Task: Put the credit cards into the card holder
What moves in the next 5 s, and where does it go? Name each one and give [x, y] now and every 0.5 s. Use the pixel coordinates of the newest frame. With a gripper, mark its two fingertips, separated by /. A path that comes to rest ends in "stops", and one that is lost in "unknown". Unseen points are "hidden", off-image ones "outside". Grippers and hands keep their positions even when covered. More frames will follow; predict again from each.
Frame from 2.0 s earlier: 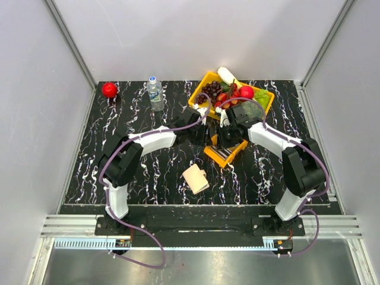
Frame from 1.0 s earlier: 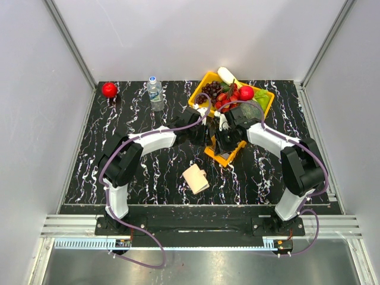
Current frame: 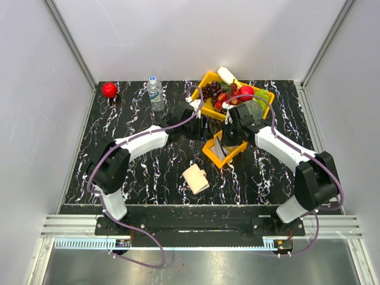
beige card holder: [195, 179] [195, 179] [195, 179] [195, 179] [195, 179] [191, 180] [186, 183] [183, 184] [183, 185] [180, 186] [179, 183]
grey credit card with black stripe: [219, 148] [218, 151] hidden [208, 170] [208, 173] [200, 173] [189, 174] [181, 178] [181, 180] [180, 180] [186, 174]
robot's left gripper: [202, 136]/[213, 137] [181, 135]/[196, 134] [162, 145]/[181, 141] [154, 158]/[172, 153] [156, 160]/[174, 156] [155, 160]/[173, 156] [153, 165]/[168, 160] [151, 176]/[165, 169] [156, 182]/[169, 174] [160, 181]/[166, 177] [161, 175]/[161, 175]
robot's right gripper: [221, 145]/[221, 145] [225, 139]/[225, 139] [214, 142]/[214, 142] [210, 168]/[210, 168] [211, 171]/[211, 171] [201, 175]/[201, 175] [189, 174]/[189, 174] [182, 180]/[182, 180] [181, 180]/[181, 180] [181, 181]/[181, 181] [187, 168]/[187, 168]

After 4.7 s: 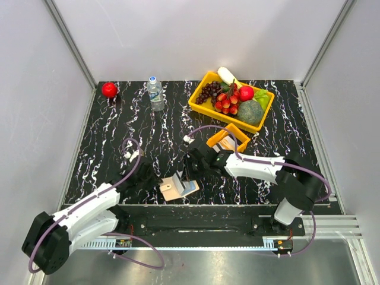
beige card holder: [179, 187] [180, 179] [181, 173] [181, 173] [182, 173] [181, 173] [183, 173] [185, 173] stops
grey credit card with black stripe: [180, 180] [190, 169] [198, 163] [198, 165] [199, 166] [197, 165] [192, 164] [191, 162] [192, 160] [189, 161] [186, 165]
robot's left gripper: [161, 181]/[161, 181] [164, 168]/[164, 168] [166, 167]/[166, 167] [167, 166]/[167, 166] [167, 166]/[167, 166] [168, 165]/[168, 165] [170, 164]/[170, 164] [171, 163]/[171, 163] [173, 161]/[173, 161] [173, 161]/[173, 161] [170, 160]/[174, 160]
robot's right gripper: [181, 180]/[181, 180] [195, 163]/[195, 163] [200, 163]/[200, 163] [200, 165]/[200, 165] [201, 166]/[201, 166] [198, 167]/[198, 167] [192, 164]/[192, 164] [196, 164]/[196, 164] [195, 159]/[195, 159] [193, 158]/[193, 158] [187, 166]/[187, 166]

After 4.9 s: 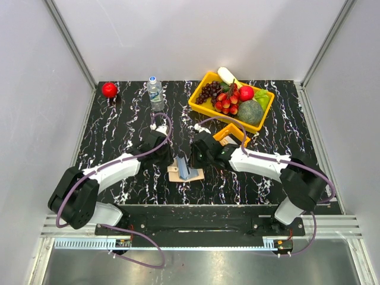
grey credit card with black stripe: [186, 164] [185, 165] [185, 166] [186, 167] [189, 168] [190, 168] [189, 170] [188, 168] [186, 170] [184, 172] [185, 174]
robot's left gripper: [171, 160]/[173, 160] [162, 160]/[170, 159] [163, 166]/[173, 164] [168, 168]/[169, 168] [168, 167]/[169, 167] [167, 168]/[169, 168] [168, 168]/[169, 168] [168, 168]/[169, 168] [168, 168]/[170, 168] [165, 171]/[170, 169] [163, 175]/[166, 174]
robot's right gripper: [188, 165]/[188, 165] [184, 169]/[184, 169] [184, 169]/[184, 169] [190, 161]/[190, 161] [190, 164]/[190, 164] [191, 170]/[191, 170] [190, 170]/[190, 170] [190, 168]/[190, 168] [185, 171]/[185, 171] [185, 173]/[185, 173] [186, 174]/[187, 175]

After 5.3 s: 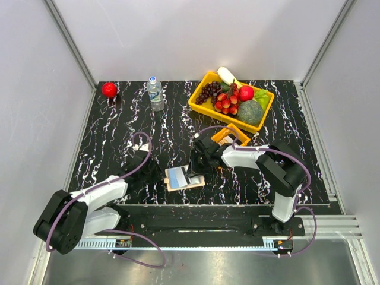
robot's left gripper: [165, 176]/[165, 175] [166, 176]/[166, 176] [166, 176]/[166, 176] [166, 176]/[166, 176] [164, 173]/[164, 173] [162, 173]/[165, 171] [161, 164]/[170, 161] [164, 159]/[175, 156] [165, 160]/[175, 158] stops
robot's right gripper: [187, 176]/[189, 176] [184, 181]/[187, 181] [179, 183]/[182, 183] [179, 182]/[182, 183] [181, 173]/[187, 173] [183, 165]/[189, 165] [200, 146]/[207, 146] [220, 146]/[227, 146] [220, 148]/[228, 146] [223, 146]/[223, 146] [222, 146]/[222, 146]

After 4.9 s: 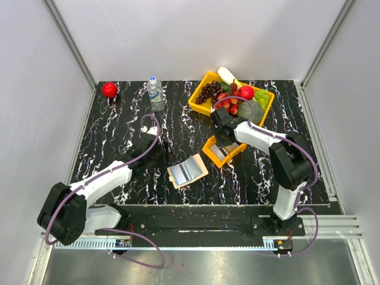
grey credit card with black stripe: [221, 152] [221, 152] [221, 152] [221, 152] [220, 154] [219, 154] [219, 155] [219, 156] [216, 156] hidden [191, 164]
robot's left gripper: [166, 161]/[176, 159] [166, 161]/[176, 159] [166, 161]/[176, 159] [166, 162]/[177, 160] [167, 163]/[177, 161] [167, 163]/[177, 161] [168, 163]/[178, 161] [168, 163]/[178, 161] [167, 162]/[178, 160] [158, 161]/[172, 157] [152, 178]/[166, 172]
robot's right gripper: [223, 145]/[223, 145] [220, 146]/[220, 146] [217, 150]/[229, 146] [222, 146]/[222, 146] [220, 147]/[220, 147] [215, 149]/[215, 149] [213, 152]/[213, 152] [215, 157]/[215, 157] [215, 149]/[215, 149] [210, 145]/[210, 145] [192, 153]/[192, 153]

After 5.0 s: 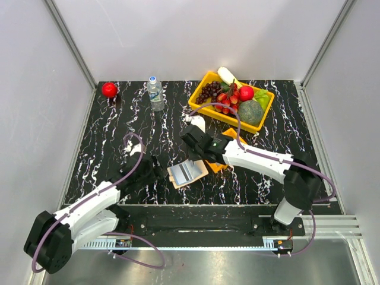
grey credit card with black stripe: [191, 164] [189, 169] [189, 170] [189, 168] [190, 162] [187, 161] [183, 162] stops
robot's left gripper: [152, 178]/[166, 172] [161, 179]/[171, 174] [168, 178]/[173, 175] [171, 177]/[171, 177] [172, 167]/[172, 167] stops
robot's right gripper: [191, 154]/[191, 154] [188, 162]/[188, 162] [188, 165]/[188, 165] [190, 165]/[190, 165] [191, 156]/[191, 156] [187, 156]/[187, 156] [180, 157]/[180, 157] stops

